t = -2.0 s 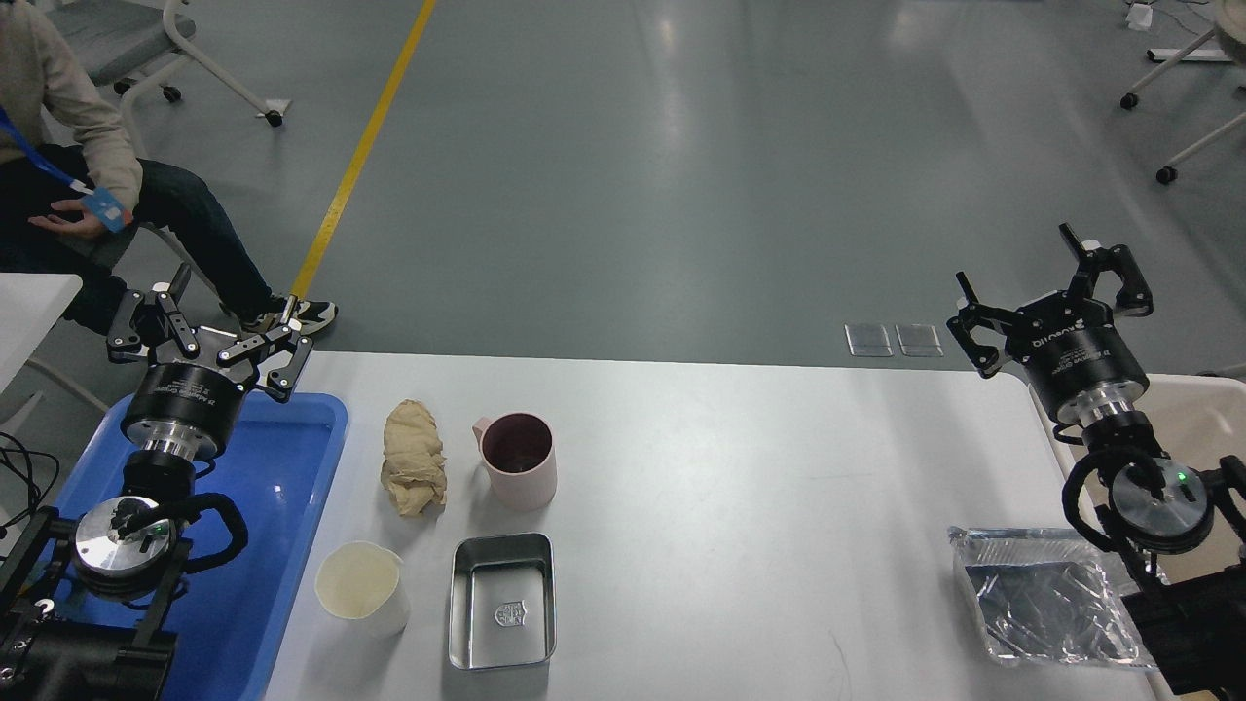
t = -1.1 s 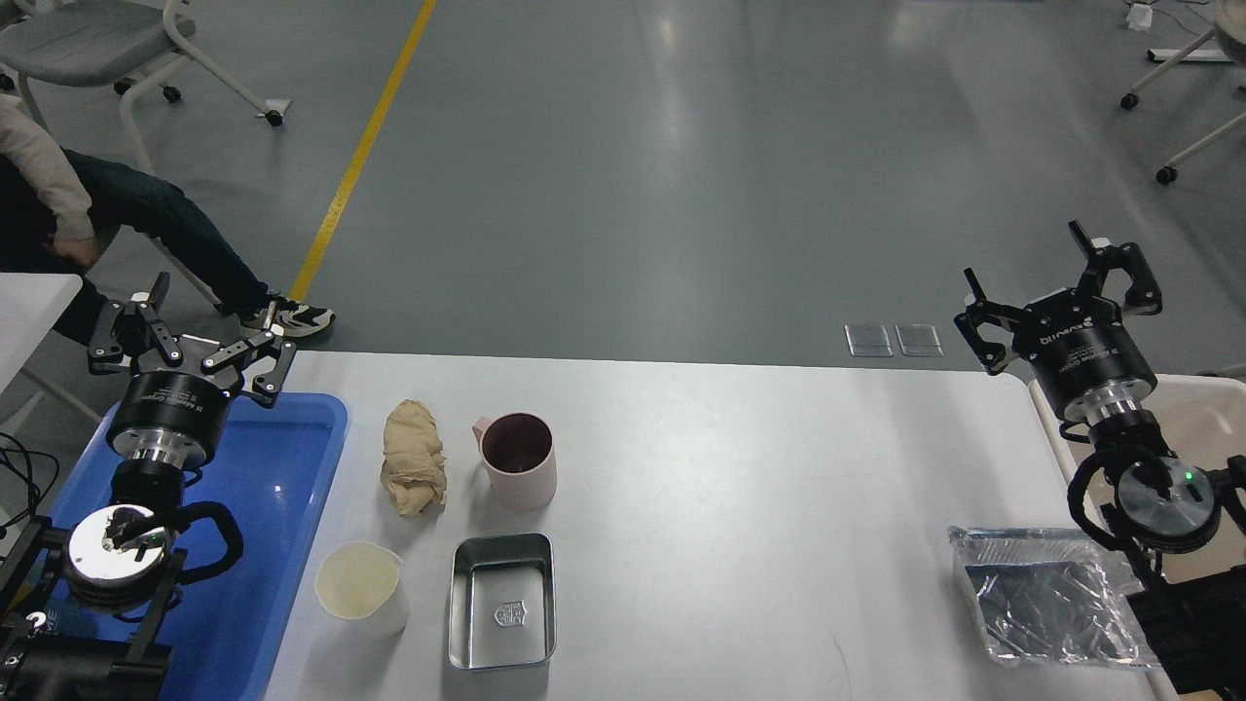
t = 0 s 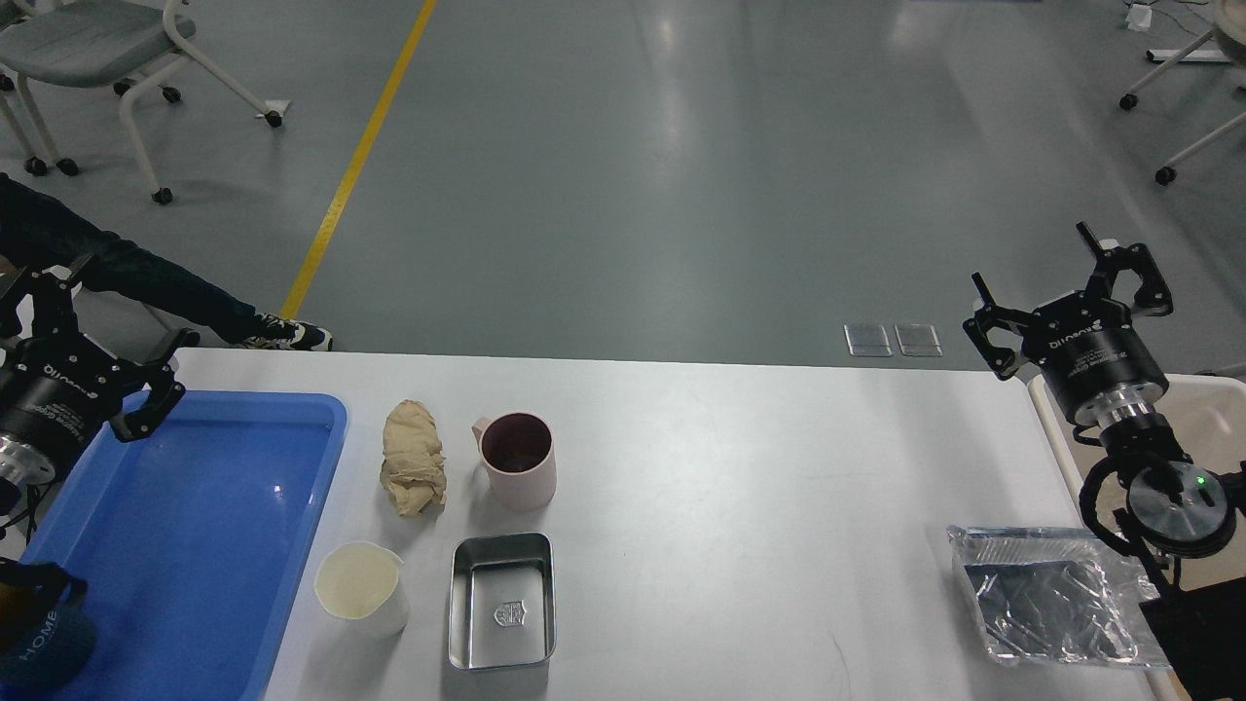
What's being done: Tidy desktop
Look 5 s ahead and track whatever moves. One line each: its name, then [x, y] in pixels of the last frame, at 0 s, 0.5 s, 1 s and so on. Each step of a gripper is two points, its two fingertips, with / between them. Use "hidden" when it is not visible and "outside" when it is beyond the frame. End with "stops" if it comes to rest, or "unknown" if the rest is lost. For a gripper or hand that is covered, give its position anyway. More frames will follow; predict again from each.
pink mug: [518, 460] [518, 460] [518, 460] [518, 460] [518, 460] [518, 460] [518, 460] [518, 460] [518, 461] [521, 465] [486, 403]
robot's left gripper: [98, 259]/[172, 331] outside [50, 308]/[20, 385] [125, 332]/[84, 395] [255, 360]/[208, 411] [456, 376]/[404, 410] [503, 414]/[443, 434] [505, 430]/[453, 444] [497, 454]/[473, 459] [480, 463]/[480, 463] [485, 377]/[485, 377]

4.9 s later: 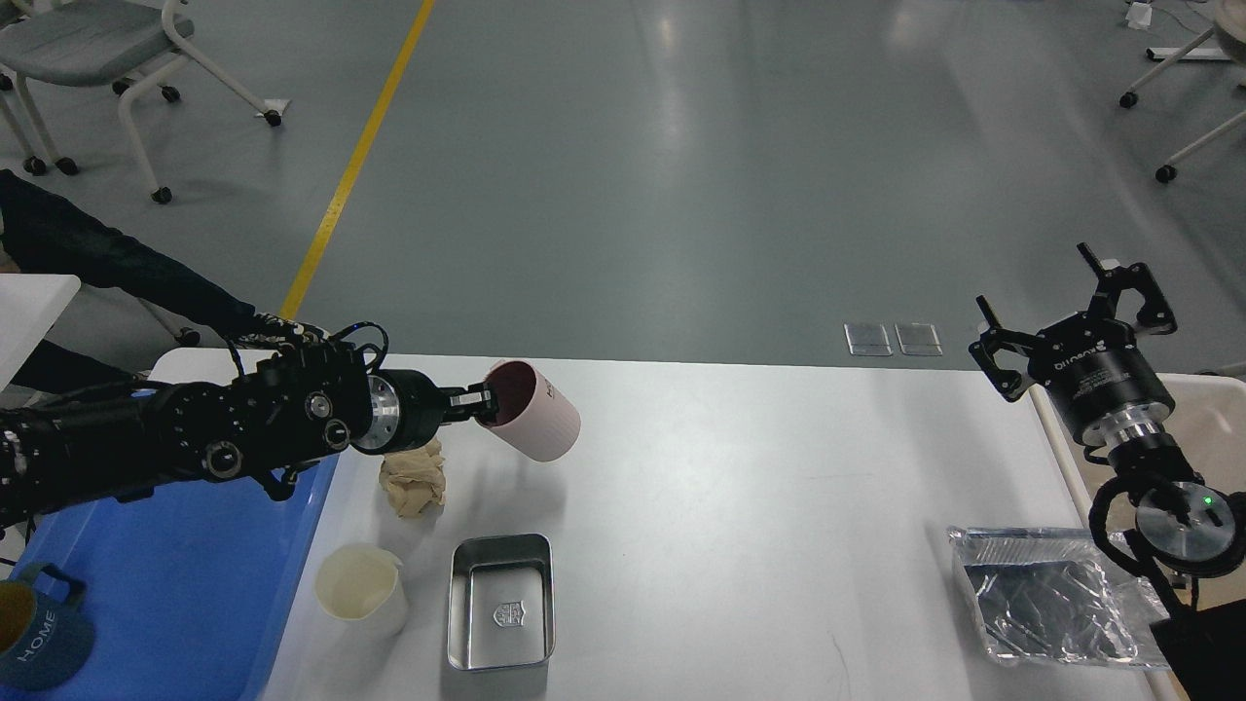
pink mug: [530, 411] [318, 371] [219, 433] [161, 532] [143, 595] [161, 615] [174, 620] stops
robot's left gripper: [490, 395]/[490, 395] [315, 347]/[315, 347] [65, 399]/[65, 399] [52, 519]/[52, 519] [107, 598]/[107, 598] [119, 597]/[114, 599] [165, 599]/[91, 617] [127, 563]/[49, 587] [69, 349]/outside [123, 382]/[57, 417] [261, 409]/[202, 438]

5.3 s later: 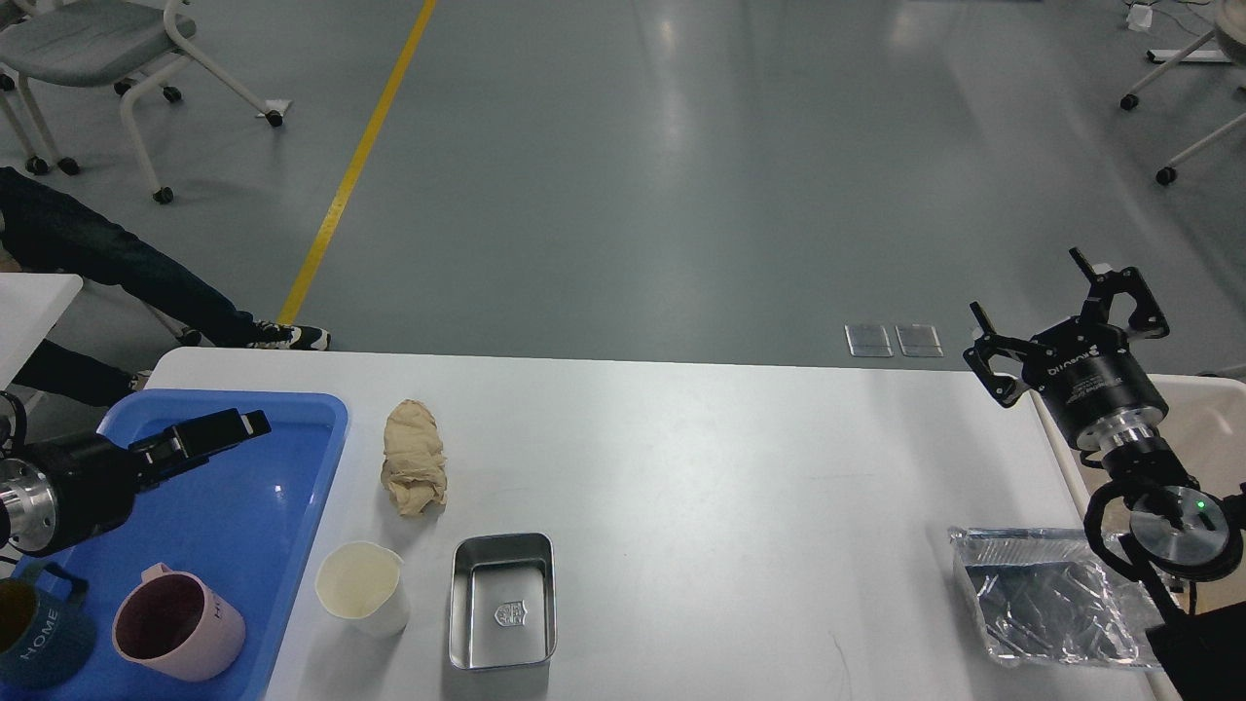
small stainless steel container: [502, 604] [502, 604] [502, 604] [502, 604] [502, 604] [502, 604] [502, 604] [513, 603] [544, 582] [550, 525] [468, 437]
robot's left gripper: [264, 439]/[206, 468] [285, 440]/[227, 469] [317, 547]/[260, 579] [358, 618]/[302, 652] [447, 620]/[395, 652] [480, 628]/[433, 657] [476, 651]/[448, 666] [474, 649]/[474, 649] [493, 634]/[493, 634] [521, 590]/[521, 590] [420, 463]/[420, 463]

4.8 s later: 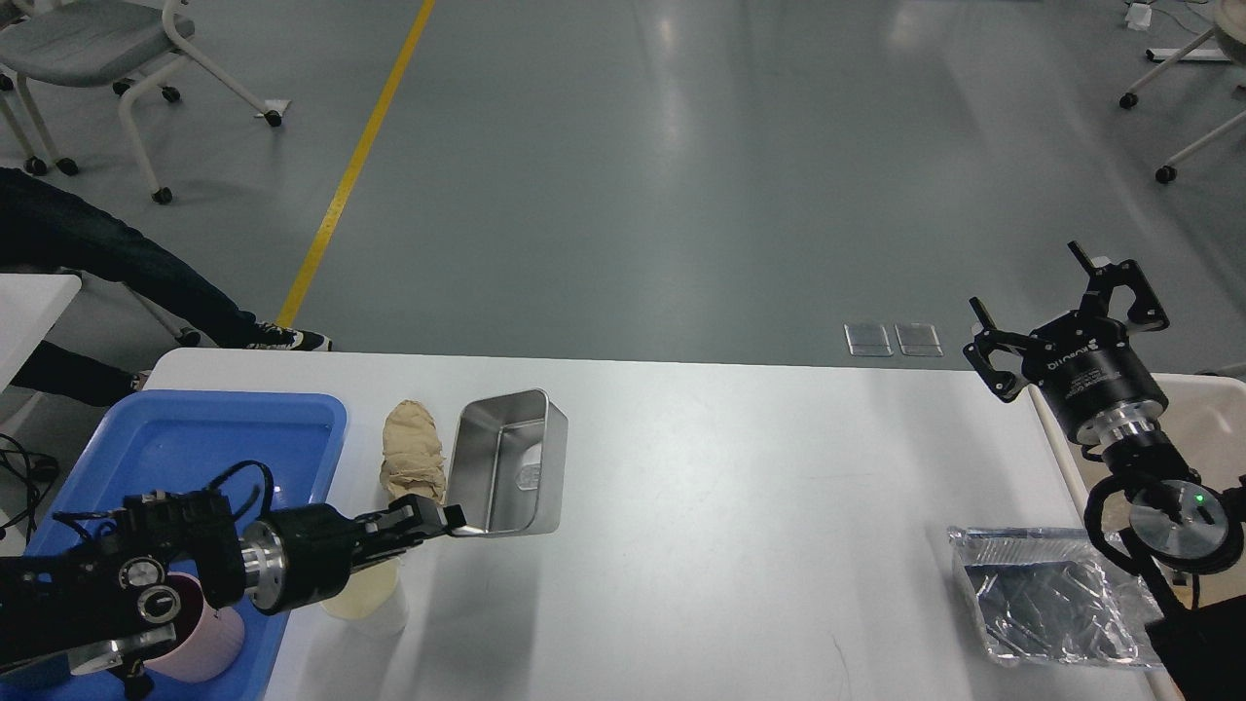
small stainless steel container: [506, 463] [392, 384] [201, 355] [165, 400] [177, 430] [219, 463] stops
robot's left gripper: [463, 516]/[463, 516] [325, 435]/[325, 435] [156, 416]/[156, 416] [87, 453]/[86, 453] [128, 480]/[127, 481] [183, 492]/[157, 509] [157, 329]/[120, 391] [122, 177]/[171, 256] [165, 184]/[248, 248] [212, 246]/[298, 295] [222, 270]/[308, 315]
robot's right gripper: [1065, 238]/[977, 288] [1053, 235]/[966, 286] [1050, 237]/[964, 288] [1053, 239]/[967, 290] [1057, 241]/[970, 292] [1059, 241]/[972, 293] [1061, 241]/[973, 292] [1061, 238]/[974, 289] [1070, 228]/[1001, 297] [1133, 179]/[1125, 256] [1153, 284]/[1217, 326]

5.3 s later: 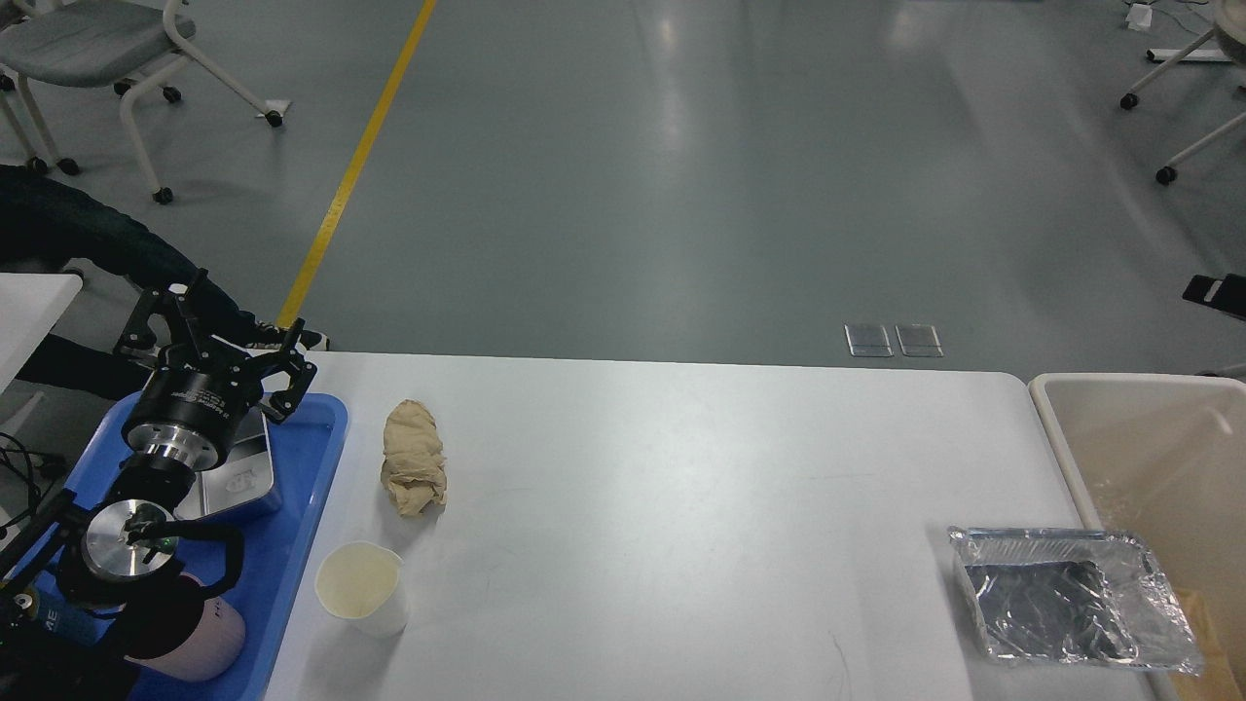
aluminium foil tray: [1073, 598] [1073, 598] [1073, 598] [1073, 598] [1073, 598] [1073, 598] [1073, 598] [1073, 598] [1073, 598] [1072, 596] [1055, 577]
robot's left gripper: [214, 274]/[299, 319] [205, 277]/[291, 323] [212, 279]/[296, 325] [218, 280]/[302, 327] [215, 283]/[298, 330] [221, 290]/[303, 337] [218, 303]/[299, 349] stops
robot's right gripper: [1184, 278]/outside [1154, 411]/outside outside [1206, 517]/outside [1156, 573]/[1244, 566] [1157, 593]/outside [1115, 586]/[1197, 586] [1096, 601]/[1175, 601] [1092, 593]/[1153, 595] [1136, 602]/[1136, 602] [1119, 602]/[1119, 602]

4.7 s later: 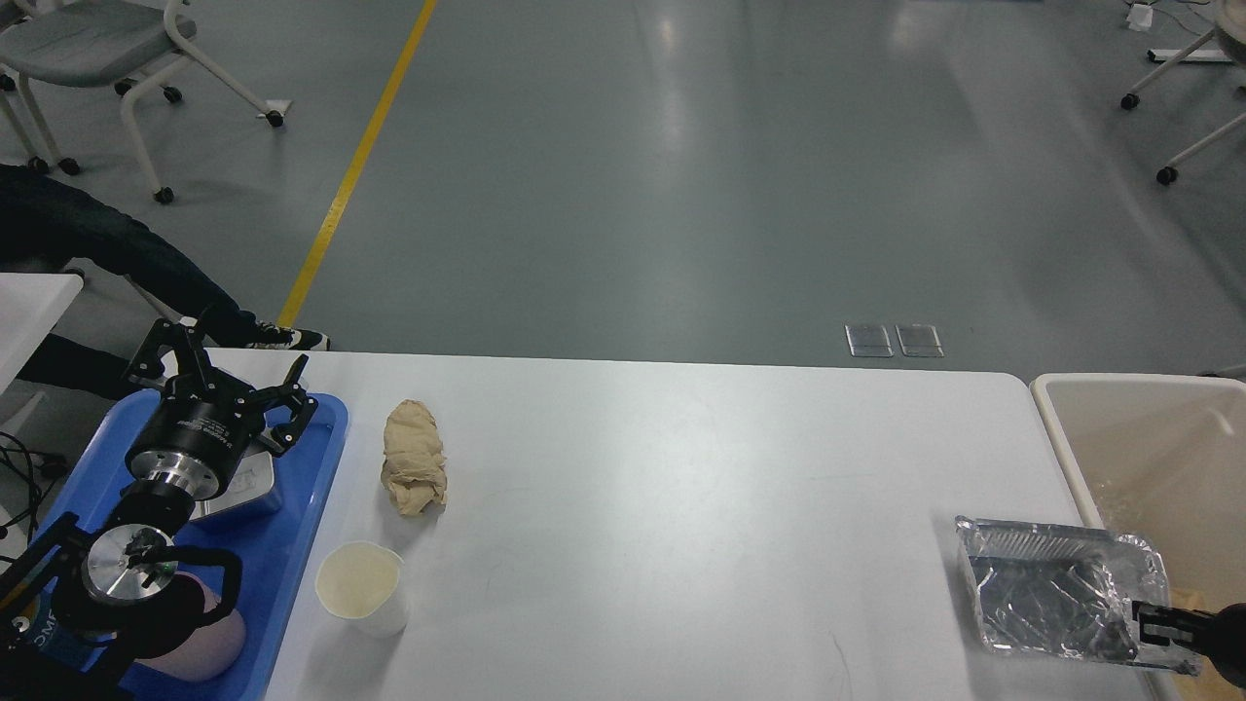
aluminium foil tray: [1071, 594] [1042, 563] [1120, 492] [1145, 401] [1081, 401] [887, 424] [779, 421] [677, 414] [633, 401] [599, 395] [592, 444]
robot's left gripper: [223, 309]/[303, 356] [222, 309]/[302, 356] [224, 306]/[304, 353] [214, 304]/[294, 352] [216, 307]/[294, 358] [232, 314]/[302, 370] [233, 297]/[304, 354] [228, 298]/[299, 355] [217, 310]/[284, 370] [153, 345]/[209, 417] [9, 379]/[63, 459]
robot's right gripper: [1130, 605]/[1130, 605] [1108, 575]/[1108, 575] [1176, 522]/[1176, 522] [1240, 439]/[1240, 439] [1117, 427]/[1117, 427] [947, 423]/[947, 423] [834, 398]/[834, 398] [742, 393]/[742, 393] [701, 393]/[701, 393] [673, 385]/[673, 385] [668, 430]/[668, 430]

